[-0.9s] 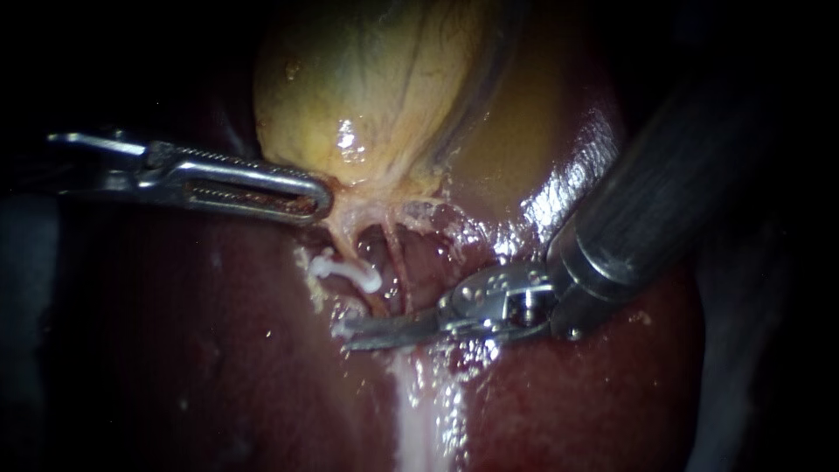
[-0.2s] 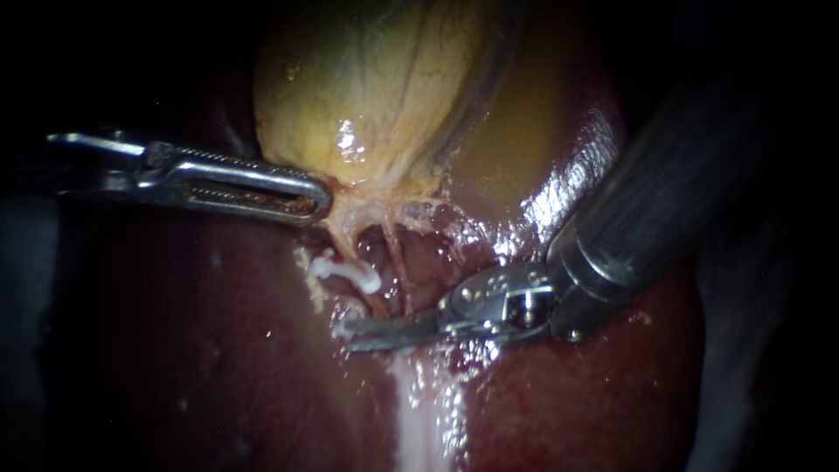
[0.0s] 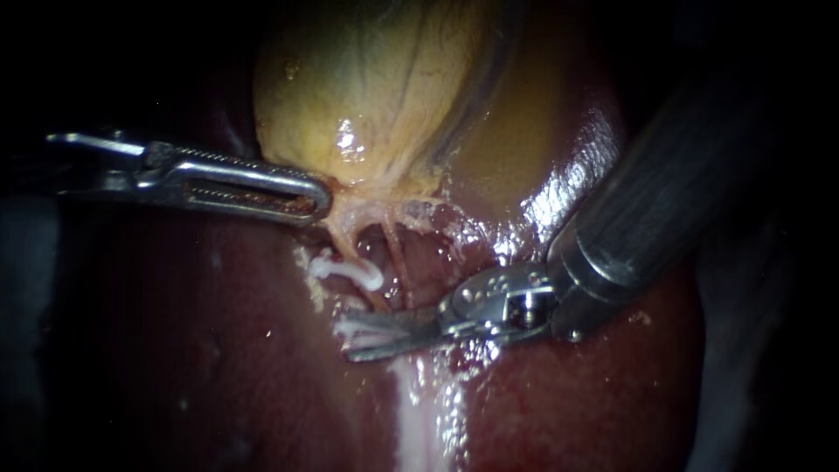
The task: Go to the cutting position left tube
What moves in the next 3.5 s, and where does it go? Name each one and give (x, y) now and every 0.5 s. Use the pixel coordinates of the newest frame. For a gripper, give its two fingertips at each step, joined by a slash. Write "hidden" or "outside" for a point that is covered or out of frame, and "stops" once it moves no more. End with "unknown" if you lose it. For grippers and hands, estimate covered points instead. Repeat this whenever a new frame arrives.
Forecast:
right gripper: (347, 358)/(346, 316) (357, 371)/(353, 304) (375, 371)/(371, 305) (362, 367)/(365, 304) (349, 363)/(359, 303) (334, 358)/(349, 300) (313, 354)/(324, 294) (292, 349)/(299, 287)

